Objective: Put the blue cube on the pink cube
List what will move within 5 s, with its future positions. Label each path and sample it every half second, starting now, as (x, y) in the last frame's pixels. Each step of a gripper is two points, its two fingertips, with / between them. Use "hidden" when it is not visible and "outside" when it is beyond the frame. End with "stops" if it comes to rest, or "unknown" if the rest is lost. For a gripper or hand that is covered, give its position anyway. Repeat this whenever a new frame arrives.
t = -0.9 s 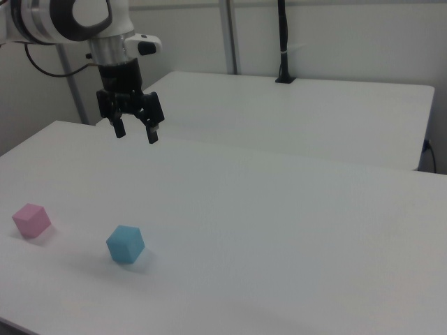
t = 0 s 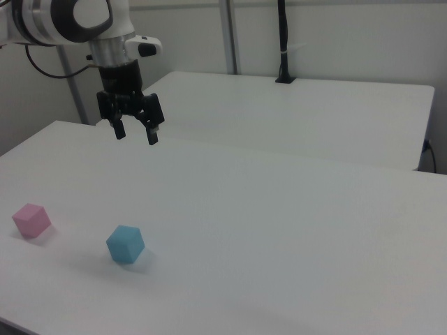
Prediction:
blue cube: (126, 244) (126, 244) (126, 244) (126, 244) (125, 244) (124, 244) (99, 220) (70, 191) (51, 186) (38, 193) (28, 199)
gripper: (153, 143)/(124, 139) (154, 144)/(124, 139) (144, 154)/(115, 151) (140, 191)/(109, 189) (140, 230)/(110, 229) (135, 246)/(113, 246) (122, 218)/(103, 217) (91, 183)/(72, 181) (46, 188)/(28, 188) (36, 199)/(19, 198) (33, 201)/(16, 201)

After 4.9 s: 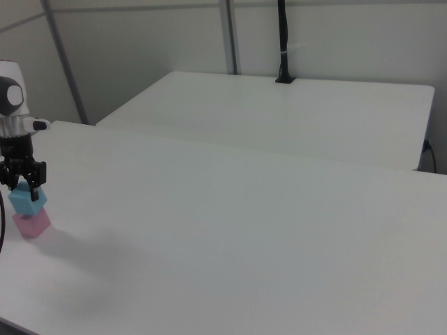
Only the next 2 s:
gripper: (35, 201)/(18, 201) (32, 204)/(15, 203) (33, 203)/(5, 202) (71, 157)/(45, 153) (134, 139)/(104, 135)

